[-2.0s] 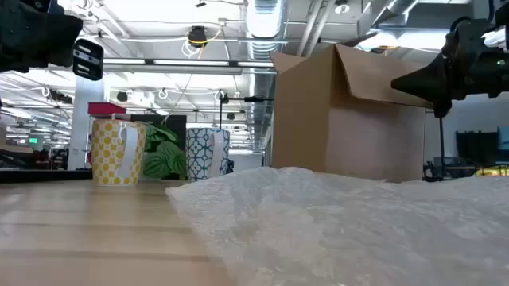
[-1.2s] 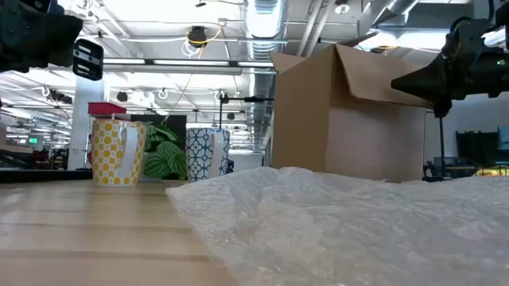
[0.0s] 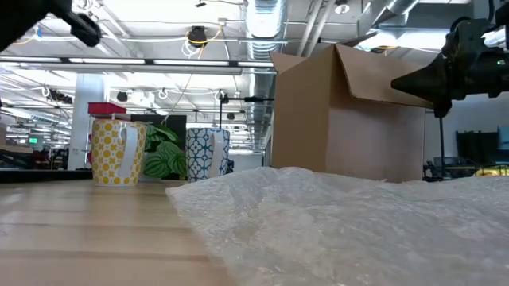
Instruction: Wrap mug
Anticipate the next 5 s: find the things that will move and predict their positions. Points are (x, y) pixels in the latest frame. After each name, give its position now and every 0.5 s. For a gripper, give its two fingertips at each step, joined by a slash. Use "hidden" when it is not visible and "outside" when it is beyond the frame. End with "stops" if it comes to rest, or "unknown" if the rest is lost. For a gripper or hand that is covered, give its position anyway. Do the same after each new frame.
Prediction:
blue patterned mug: (208, 155) (208, 155) (208, 155) (209, 154) (213, 153) (238, 112) (250, 74) (248, 61) (243, 52) (230, 21) (219, 1)
bubble wrap sheet: (358, 226) (358, 226) (358, 226) (358, 226) (358, 226) (358, 226) (358, 226) (358, 226) (358, 226) (329, 210) (280, 189)
left gripper: (89, 4)/(78, 6) outside (251, 48)/(239, 60) (245, 116)/(231, 124) (238, 137)/(229, 139) (257, 98)/(249, 100) (271, 51)/(261, 54) (268, 36)/(255, 40) (257, 29)/(245, 33) outside outside
right gripper: (391, 83)/(392, 86) (391, 83)/(392, 86) (391, 83)/(392, 86) (391, 83)/(392, 86) (391, 83)/(392, 86) (392, 73)/(393, 75) (431, 26)/(433, 32) outside outside (441, 49)/(447, 49) (364, 41)/(370, 51)

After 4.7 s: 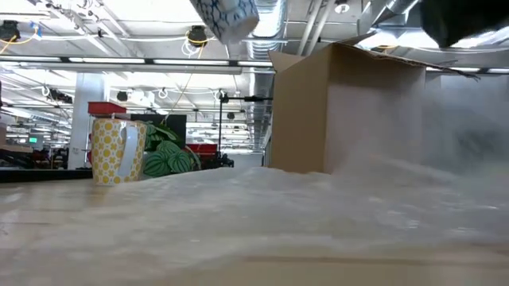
blue patterned mug: (224, 2) (217, 1) (210, 0) (204, 0) (208, 5) (196, 3) (146, 64) (137, 111) (190, 99) (211, 124) (209, 138)
bubble wrap sheet: (310, 199) (260, 182) (209, 166) (215, 171) (232, 175) (243, 177) (249, 187) (249, 194) stops
left gripper: outside outside outside outside outside outside outside (142, 93)/(142, 90) (200, 80)/(194, 79) (224, 102)/(217, 100) (221, 114)/(215, 112)
right gripper: (441, 49)/(447, 49) (312, 36)/(319, 52) (182, 23)/(191, 54) (312, 101)/(319, 113) (461, 162)/(464, 159) (507, 144)/(507, 140) (507, 150)/(507, 145) (507, 181)/(507, 175) outside (487, 101)/(500, 99) (495, 112)/(502, 109)

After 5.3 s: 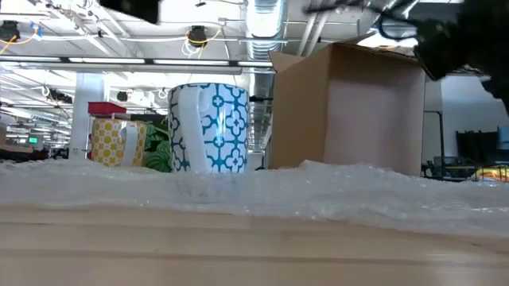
bubble wrap sheet: (247, 192) (247, 192) (247, 192) (266, 183) (266, 173) (266, 159) (237, 139) (195, 133) (178, 128) (167, 125) (159, 123)
right gripper: (507, 129)/(507, 123) outside outside outside (507, 147)/(507, 143) (477, 83)/(485, 80) outside outside (154, 0)/(159, 0) outside outside

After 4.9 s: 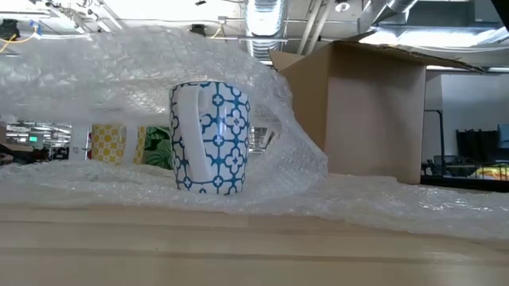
bubble wrap sheet: (159, 123) (159, 123) (164, 119) (168, 120) (169, 124) (171, 127) (171, 131) (177, 134) (177, 134) (175, 134) (179, 135)
right gripper: outside (195, 68)/(202, 70) (199, 94)/(206, 96) (209, 100)/(215, 101) (221, 89)/(227, 89) (233, 78)/(238, 76) (225, 92)/(231, 91) (216, 126)/(223, 127) (208, 86)/(214, 87) (196, 69)/(203, 70) (216, 129)/(223, 130)

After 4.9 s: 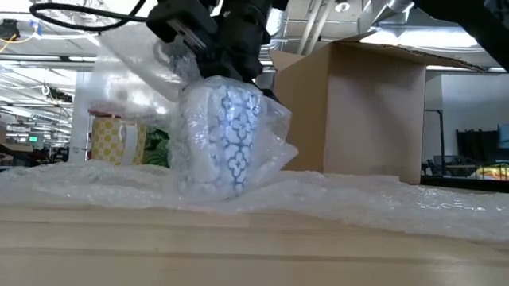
blue patterned mug: (217, 140) (213, 139) (217, 139) (220, 140) (213, 139) (218, 139) (240, 97) (268, 33) hidden hidden (235, 50)
bubble wrap sheet: (181, 135) (175, 137) (185, 140) (194, 143) (189, 140) (190, 140) (188, 124) (140, 88) (95, 78) (145, 94) (175, 102)
right gripper: (214, 137)/(221, 137) (223, 107)/(229, 108) (221, 123)/(227, 124) (219, 138)/(226, 139) (217, 37)/(222, 37) (224, 96)/(230, 95) (244, 85)/(251, 83) (268, 16)/(275, 14) outside outside (239, 32)/(247, 30)

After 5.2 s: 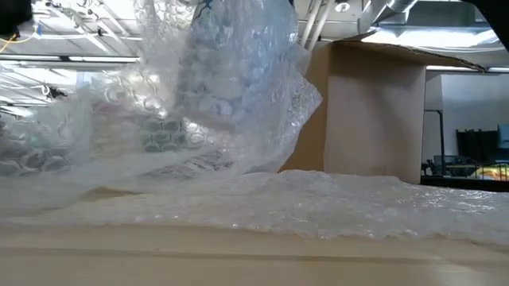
blue patterned mug: (233, 57) (243, 56) (243, 55) (245, 57) (251, 64) (258, 75) (265, 87) (258, 103) (249, 121) (253, 130) (258, 130)
bubble wrap sheet: (175, 102) (171, 99) (159, 91) (162, 93) (168, 94) (177, 95) (185, 95) (181, 97) (173, 99) (174, 107) (179, 107)
left gripper: outside (8, 151)/(0, 147) (40, 71)/(12, 71) (20, 100)/(3, 97) (21, 100)/(10, 97) (37, 80)/(26, 79) (53, 61)/(42, 61) (68, 41)/(58, 41) (83, 21)/(73, 21) (97, 8)/(87, 8) outside
right gripper: (237, 38)/(244, 37) (247, 37)/(254, 35) (247, 36)/(254, 34) (249, 37)/(257, 36) (254, 45)/(261, 43) (259, 56)/(266, 55) (265, 68)/(272, 66) (260, 85)/(267, 83) (252, 104)/(259, 102) (257, 101)/(265, 100) (261, 86)/(270, 86)

